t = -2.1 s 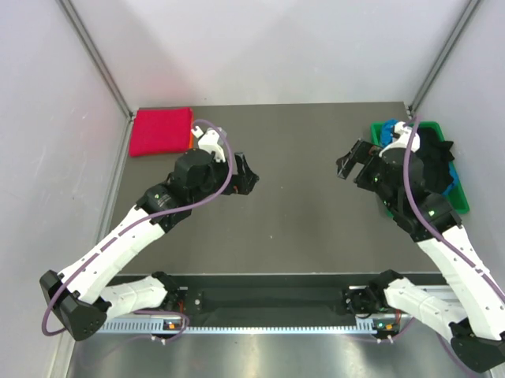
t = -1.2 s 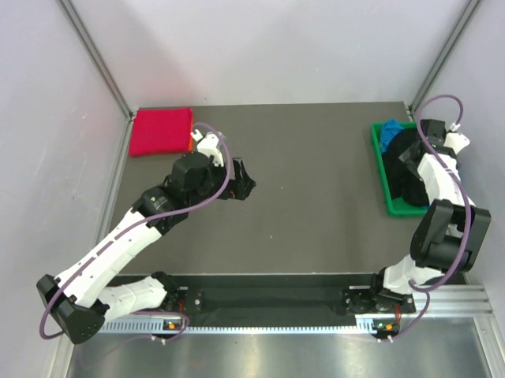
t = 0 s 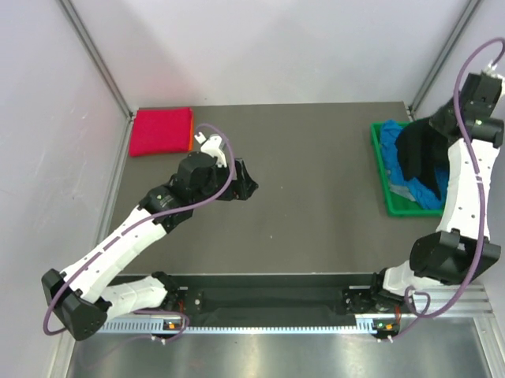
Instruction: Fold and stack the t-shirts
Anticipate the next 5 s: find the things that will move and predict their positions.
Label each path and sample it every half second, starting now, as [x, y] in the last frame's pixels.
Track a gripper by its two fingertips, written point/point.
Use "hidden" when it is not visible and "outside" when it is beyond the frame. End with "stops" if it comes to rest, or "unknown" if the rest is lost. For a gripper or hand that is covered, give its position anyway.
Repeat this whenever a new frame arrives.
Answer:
black t-shirt: [425, 150] [316, 118] [267, 208] [267, 209] [266, 207] [264, 190] [264, 190] [264, 190] [264, 190] [262, 189] [256, 188]
robot's left gripper: [234, 184]/[256, 185] [210, 178]/[231, 175] [215, 203]/[234, 198] [228, 218]/[244, 213] [237, 214]/[237, 214] [231, 172]/[243, 170] [273, 215]/[284, 217] [280, 229]/[288, 229] [276, 225]/[287, 226] [276, 221]/[276, 221] [224, 197]/[224, 197]
robot's right gripper: [438, 123]/[438, 123] [324, 121]/[325, 121] [303, 188]/[314, 189] [300, 219]/[310, 219] [300, 207]/[312, 208] [296, 195]/[308, 197] [310, 195]/[321, 198] [314, 200]/[325, 204] [314, 203]/[325, 207] [313, 202]/[324, 206] [298, 189]/[309, 194]

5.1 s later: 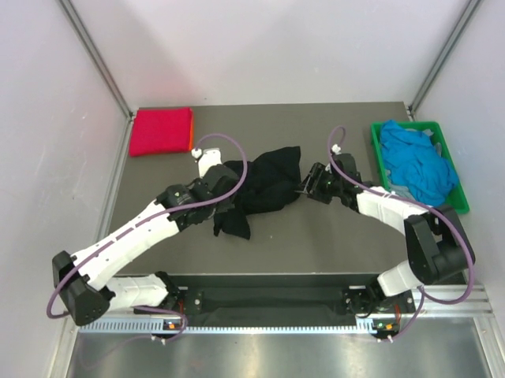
black t-shirt: [255, 188] [257, 195] [256, 195] [256, 195] [256, 195] [258, 182] [259, 167] [261, 164] [273, 161] [292, 176] [311, 191]
robot's left gripper: [225, 199]/[225, 199] [243, 208]/[243, 208] [240, 215]/[247, 215] [242, 236]/[249, 235] [240, 242]/[246, 242] [237, 214]/[237, 214] [166, 107]/[166, 107] [155, 136]/[155, 136] [122, 81]/[122, 81] [123, 113]/[123, 113] [184, 143]/[184, 143]
robot's right gripper: [297, 190]/[307, 195] [287, 198]/[298, 203] [271, 214]/[281, 216] [258, 223]/[267, 224] [256, 224]/[265, 225] [260, 218]/[260, 218] [347, 102]/[347, 102] [369, 143]/[369, 143] [430, 76]/[430, 76] outside [354, 60]/[354, 60]

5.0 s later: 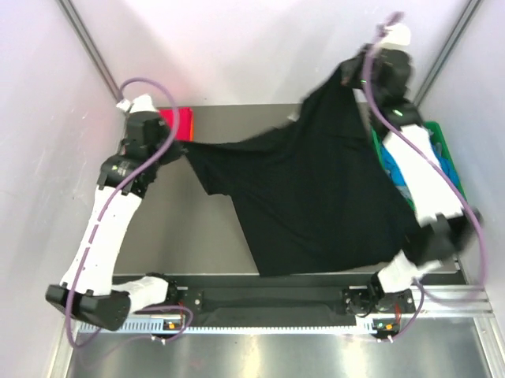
black t-shirt: [312, 192] [291, 187] [275, 183] [275, 183] [275, 183] [275, 183] [275, 183] [269, 181] [261, 175] stops
robot's left gripper: [178, 146]/[178, 146] [163, 187]/[163, 187] [172, 176]/[172, 176] [180, 177]/[180, 177] [181, 178]/[181, 178] [179, 178]/[179, 178] [181, 179]/[181, 179] [185, 180]/[185, 180] [179, 182]/[179, 182] [186, 189]/[186, 189] [191, 190]/[191, 190]
robot's right gripper: [344, 62]/[344, 62] [257, 82]/[269, 81] [316, 154]/[329, 162] [337, 212]/[351, 221] [339, 215]/[350, 225] [348, 216]/[359, 226] [349, 223]/[356, 229] [355, 197]/[355, 197] [314, 142]/[314, 142] [298, 157]/[310, 161] [292, 205]/[303, 208]

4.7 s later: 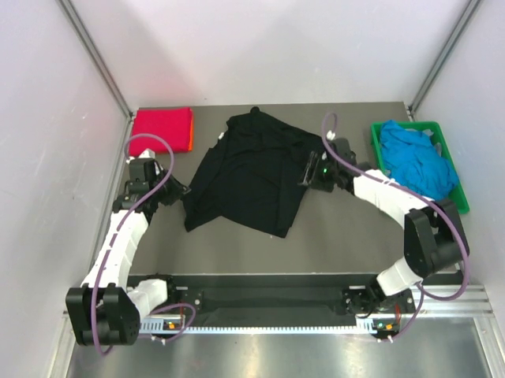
black t-shirt: [259, 172] [259, 172] [263, 172] [268, 174] [269, 175] [266, 173] [265, 173] [265, 175] stops
robot's left gripper: [188, 189]/[188, 189] [191, 190]/[191, 190] [193, 191]/[193, 191] [197, 193]/[197, 193] [186, 185]/[186, 185] [160, 175]/[160, 175] [169, 174]/[169, 174] [170, 176]/[170, 176] [190, 190]/[190, 190] stops
robot's right gripper: [300, 183]/[310, 186] [295, 208]/[298, 209] [306, 202]/[306, 202] [328, 201]/[329, 202] [330, 199]/[333, 200] [324, 209]/[334, 214] [314, 214]/[322, 216] [333, 209]/[333, 209] [356, 213]/[364, 218] [348, 223]/[354, 231] [350, 222]/[353, 229]

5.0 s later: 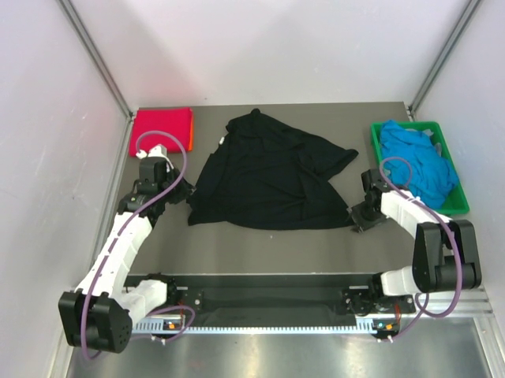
black t-shirt: [267, 176] [267, 176] [270, 147] [236, 195] [255, 198] [239, 166] [215, 152] [233, 171] [251, 190] [263, 202] [263, 201]
robot's left gripper: [194, 188]/[194, 188] [194, 186]/[194, 186] [166, 120]/[166, 120] [91, 145]/[91, 145] [169, 90]/[169, 90] [129, 27]/[129, 27] [33, 100]/[33, 100] [63, 64]/[63, 64] [184, 85]/[184, 85] [203, 103]/[203, 103] [190, 113]/[190, 113]
robot's right gripper: [350, 222]/[353, 229] [352, 221]/[352, 221] [394, 158]/[394, 158] [429, 183]/[429, 183] [364, 118]/[364, 118] [402, 45]/[402, 45] [464, 143]/[464, 143] [438, 124]/[438, 124] [360, 123]/[360, 123] [352, 123]/[352, 123] [355, 125]/[355, 125]

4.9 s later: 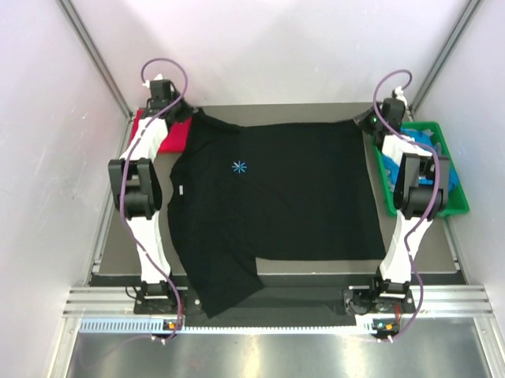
black t-shirt: [263, 200] [263, 205] [264, 210] [265, 214] [265, 215] stops
robot's left gripper: [194, 111]/[194, 111] [181, 119]/[181, 119] [188, 158]/[188, 158] [185, 165]/[185, 165] [190, 195]/[190, 195] [186, 192]/[186, 192] [190, 210]/[190, 210] [191, 217]/[191, 217] [191, 219]/[191, 219] [187, 205]/[192, 200] [179, 182]/[185, 176]
robot's right gripper: [355, 120]/[355, 120] [355, 135]/[355, 135] [359, 145]/[359, 145] [364, 150]/[364, 150] [362, 169]/[362, 169] [367, 165]/[367, 165] [367, 173]/[367, 173] [367, 177]/[367, 177] [367, 179]/[367, 179] [364, 174]/[368, 177] [356, 179]/[359, 181]

